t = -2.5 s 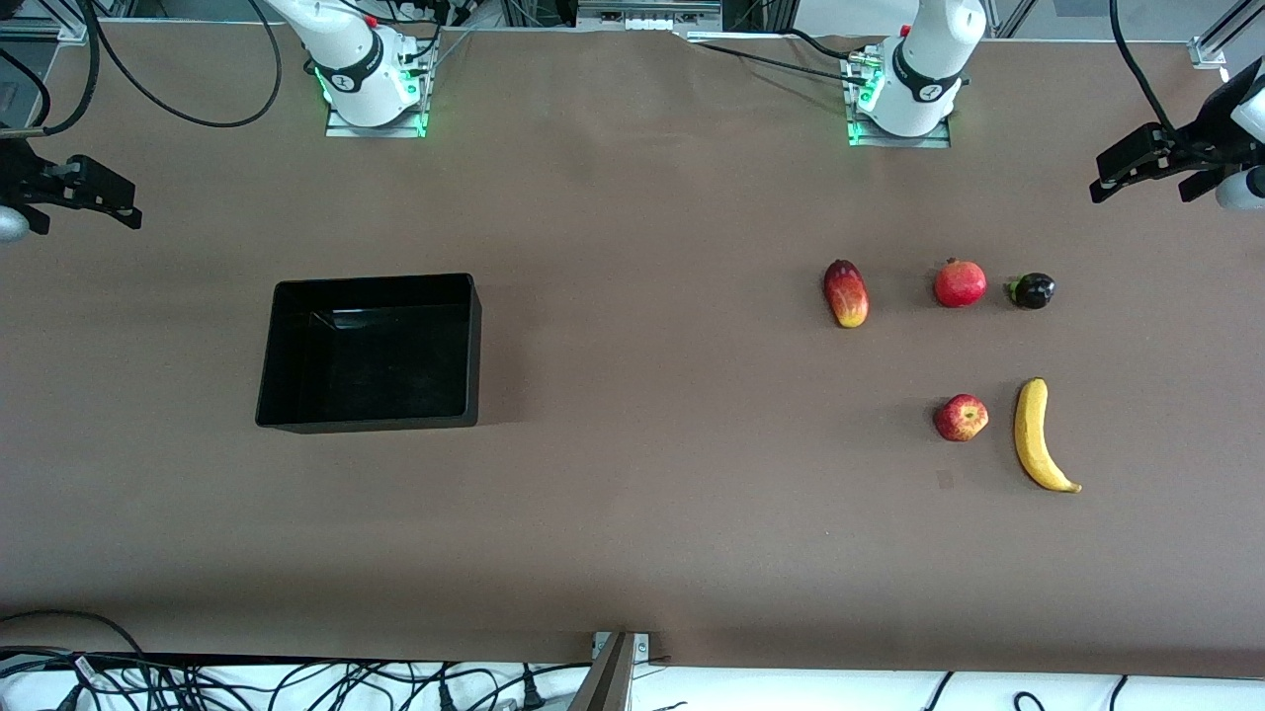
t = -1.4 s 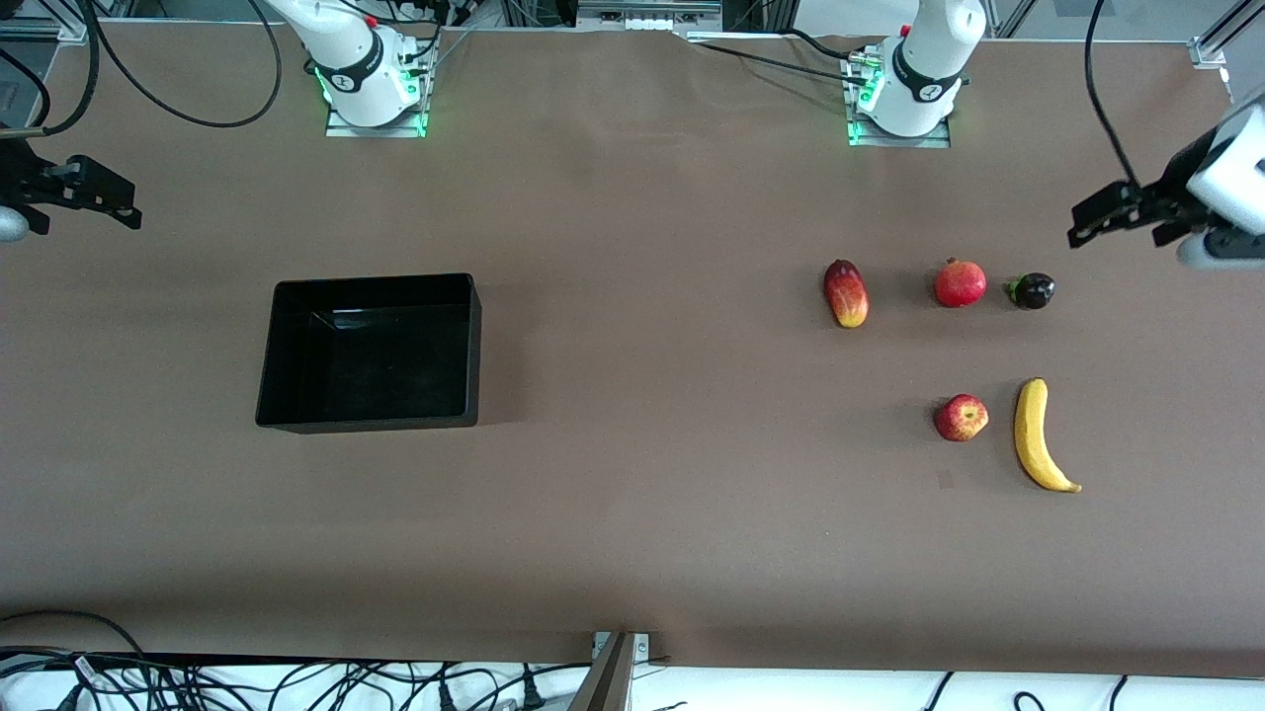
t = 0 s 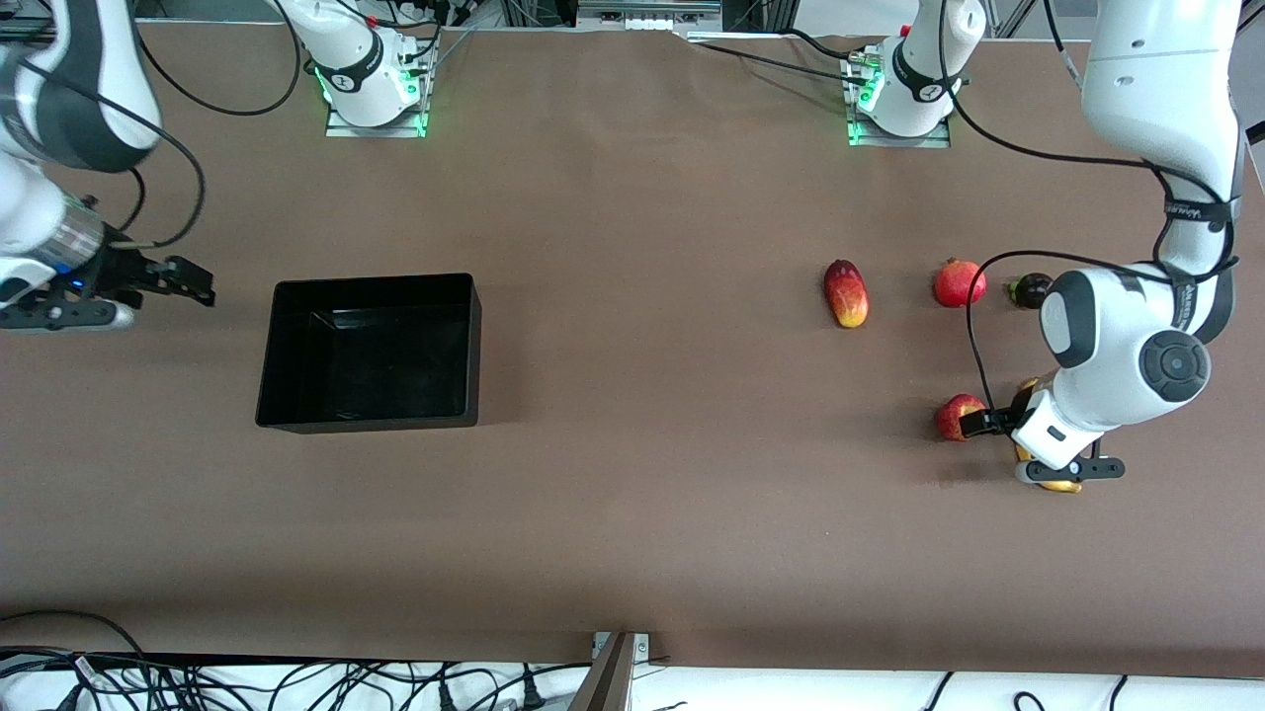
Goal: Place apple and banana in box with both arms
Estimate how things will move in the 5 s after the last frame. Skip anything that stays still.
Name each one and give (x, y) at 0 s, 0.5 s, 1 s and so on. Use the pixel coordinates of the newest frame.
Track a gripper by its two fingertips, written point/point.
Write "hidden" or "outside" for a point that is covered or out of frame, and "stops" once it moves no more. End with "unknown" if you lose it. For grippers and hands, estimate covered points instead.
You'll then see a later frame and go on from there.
black box: (370, 354) (370, 354) (370, 354) (368, 354) (408, 362) (525, 360) (649, 372) (697, 376) (726, 379) stops
red apple: (961, 417) (961, 417) (961, 417) (961, 417) (961, 417) (971, 410) (939, 379) (871, 362) (814, 350) hidden hidden
robot's left gripper: (966, 434)/(1021, 431) (950, 441)/(1003, 438) (929, 429)/(980, 427) (935, 430)/(975, 427) (937, 430)/(974, 428) (945, 424)/(984, 421) (910, 393)/(952, 387) (829, 373)/(870, 363) (773, 369)/(812, 357) (731, 377)/(768, 363) (706, 373)/(741, 358)
robot's right gripper: (142, 304)/(208, 302) (214, 332)/(271, 332) (243, 349)/(293, 348) (278, 361)/(286, 361) (310, 371)/(312, 371) (425, 372)/(427, 372) (551, 371)/(553, 371) (610, 377)/(612, 377) (629, 374)/(632, 374) (607, 383)/(648, 384) (519, 397)/(578, 403)

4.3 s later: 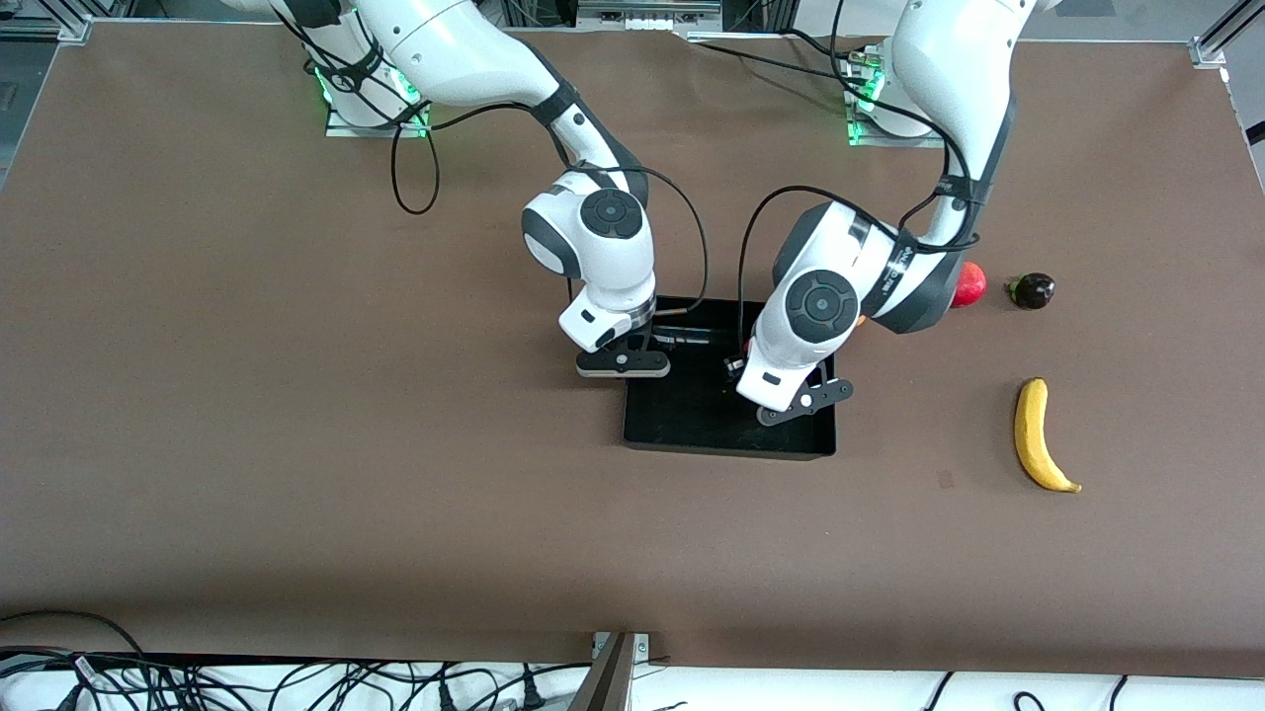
robot's left gripper: (740, 371)/(778, 358) (711, 376)/(746, 361) (689, 363)/(724, 350) (675, 346)/(710, 335) (678, 347)/(713, 338) (673, 351)/(720, 338) (698, 359)/(751, 341) (808, 380)/(866, 367) (974, 411)/(1035, 407) (1003, 432)/(1060, 436) (997, 427)/(1043, 433)
robot's right gripper: (619, 378)/(646, 378) (555, 395)/(612, 402) (419, 399)/(482, 402) (266, 367)/(336, 364) (129, 315)/(205, 310) (96, 298)/(173, 291) (37, 251)/(120, 248) (43, 226)/(125, 223) stops

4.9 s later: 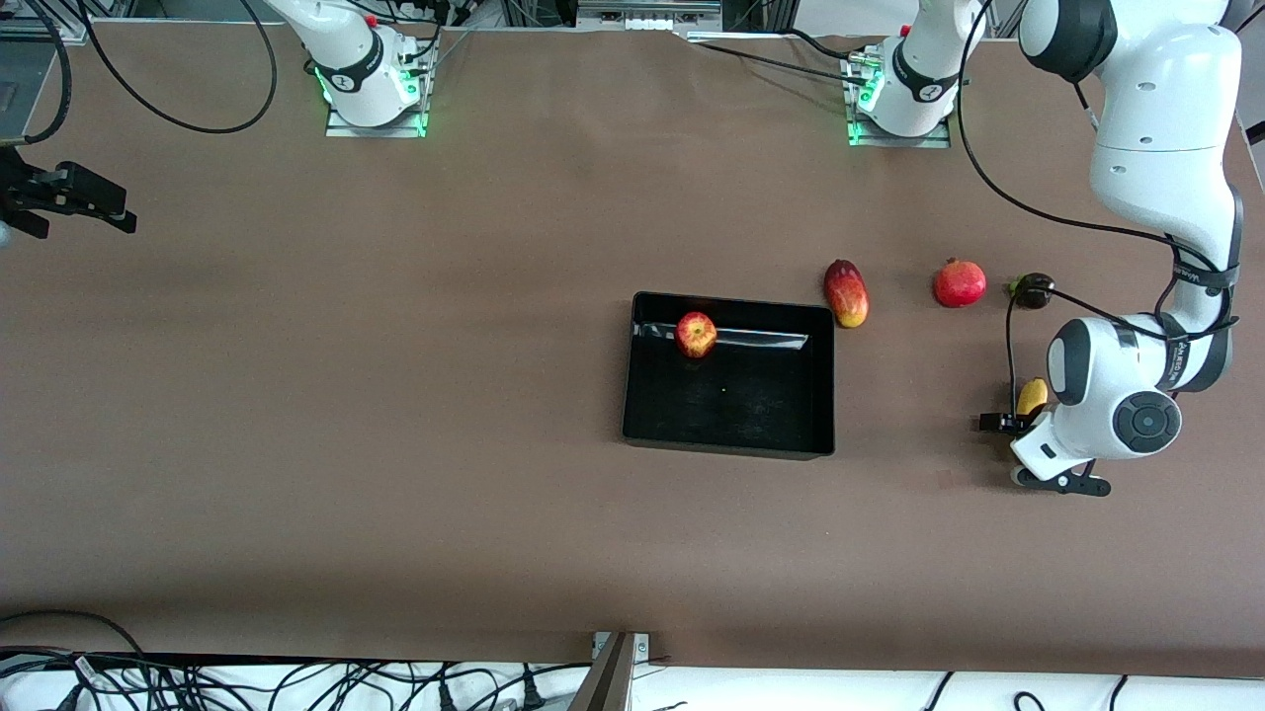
yellow banana: (1038, 438) (1045, 429) (972, 410) (893, 389) (814, 373) (776, 379) (761, 381) stops
robot's left gripper: (994, 427)/(1046, 433) (1018, 422)/(1038, 425) (1006, 410)/(1028, 413) (863, 388)/(885, 387) (780, 368)/(802, 368) (750, 379)/(770, 378) (732, 375)/(750, 375) (731, 377)/(750, 376) (721, 384)/(768, 379) (760, 367)/(818, 359) (880, 322)/(947, 309)

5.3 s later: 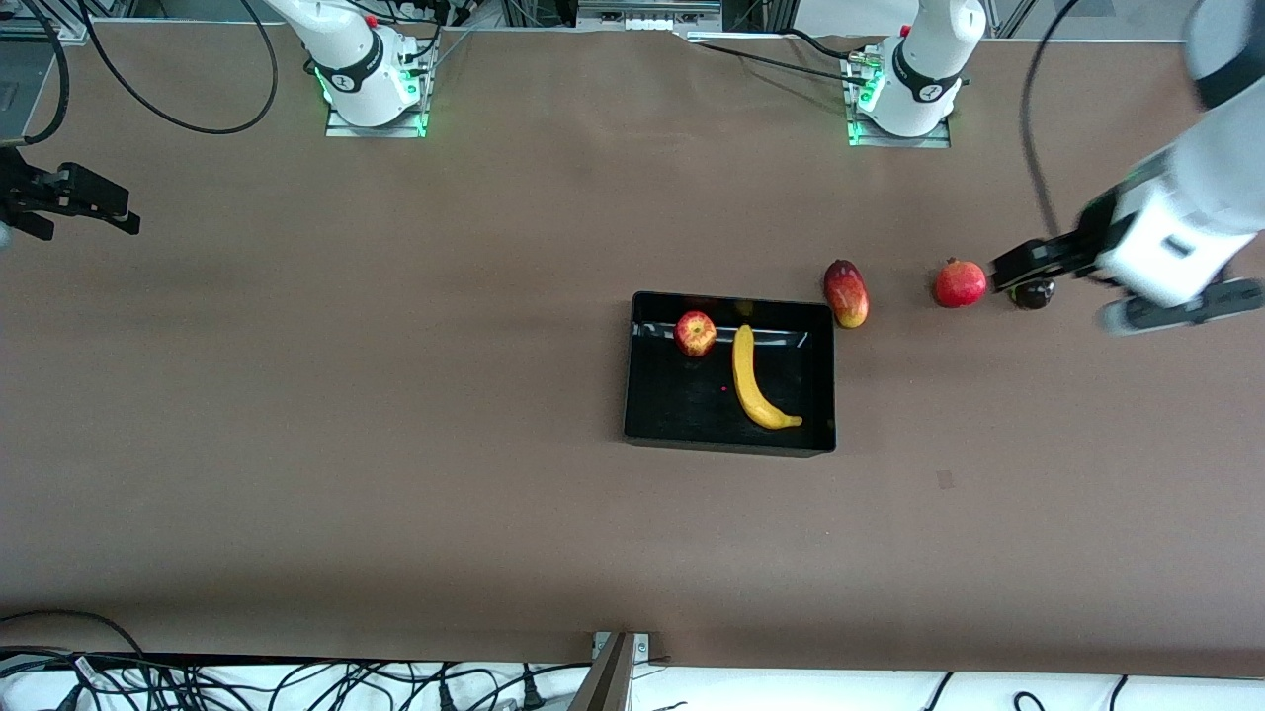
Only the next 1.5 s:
robot's left gripper: (989, 287)/(1062, 274) (1113, 253)/(1194, 239) (1128, 251)/(1214, 241) (1124, 245)/(1212, 237)

